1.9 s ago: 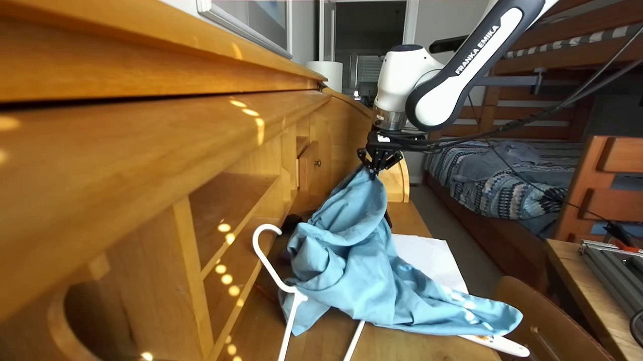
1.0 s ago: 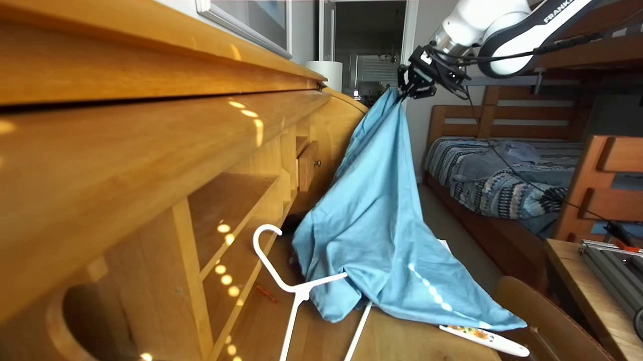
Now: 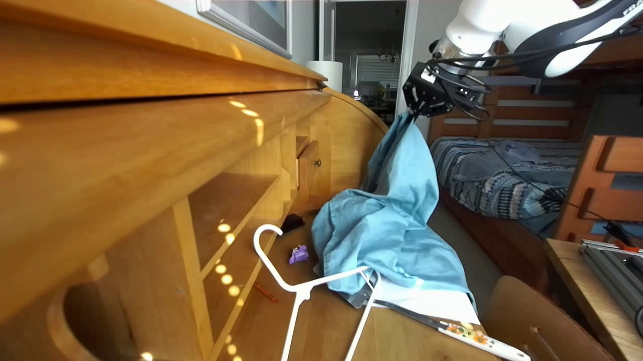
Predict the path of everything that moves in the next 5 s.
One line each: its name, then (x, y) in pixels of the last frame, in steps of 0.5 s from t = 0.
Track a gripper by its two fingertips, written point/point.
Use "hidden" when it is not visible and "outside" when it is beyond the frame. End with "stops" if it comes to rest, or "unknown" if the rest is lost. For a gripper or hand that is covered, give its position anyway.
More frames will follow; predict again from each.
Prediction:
light blue cloth: (390, 227) (389, 235) (389, 233) (388, 236) (388, 239) (388, 242) (388, 242) (388, 242) (388, 242) (389, 247) (392, 257)
gripper: (411, 122)/(410, 121) (423, 157)/(423, 157) (428, 150)/(428, 149) (425, 148)/(419, 143) (408, 167)/(384, 153) (395, 210)/(358, 195) (383, 226)/(344, 214) (374, 236)/(348, 230) (361, 238)/(355, 237) (352, 240)/(352, 240) (343, 254)/(342, 254)

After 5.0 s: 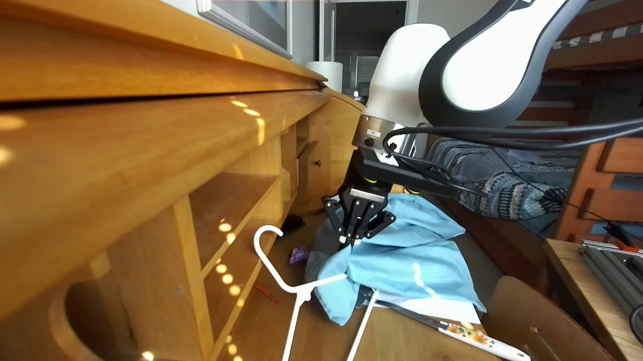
light blue cloth: (392, 257) (386, 259) (386, 259) (386, 259) (386, 259) (386, 259) (384, 258) (383, 257) (389, 259) (404, 264) (416, 272)
gripper: (343, 254)/(342, 254) (360, 249)/(335, 245) (439, 246)/(393, 239) (472, 242)/(424, 232) (474, 257)/(428, 244) (464, 269)/(423, 253) (442, 276)/(419, 266) (426, 271)/(424, 270) (433, 265)/(433, 265) (451, 254)/(450, 254) (498, 265)/(484, 264)

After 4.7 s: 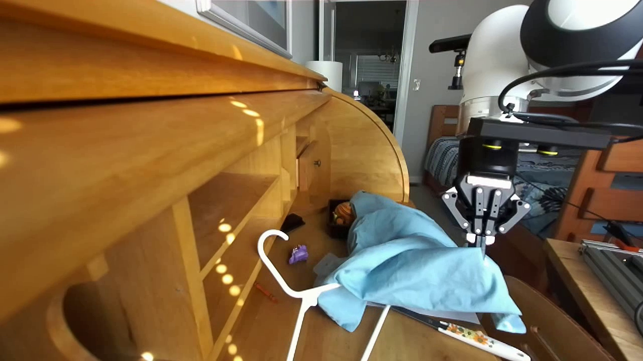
light blue cloth: (414, 267) (418, 276) (421, 286) (422, 287) (422, 287) (422, 287) (422, 287) (422, 287) (422, 287) (420, 283) (416, 276)
gripper: (474, 259)/(473, 258) (501, 260)/(471, 258) (459, 212)/(414, 198) (440, 174)/(409, 160) (426, 167)/(400, 153) (418, 174)/(400, 163) (399, 184)/(388, 174) (383, 194)/(376, 186) (377, 198)/(375, 195) (374, 195)/(374, 195) (354, 163)/(354, 163)

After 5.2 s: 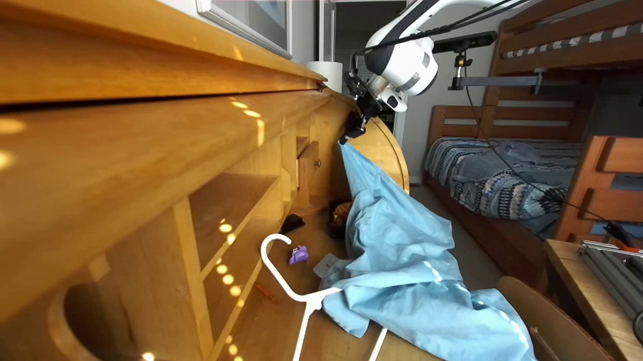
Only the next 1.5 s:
gripper: (342, 143)/(342, 143) (334, 137)/(333, 134) (352, 147)/(347, 137) (419, 154)/(395, 143)

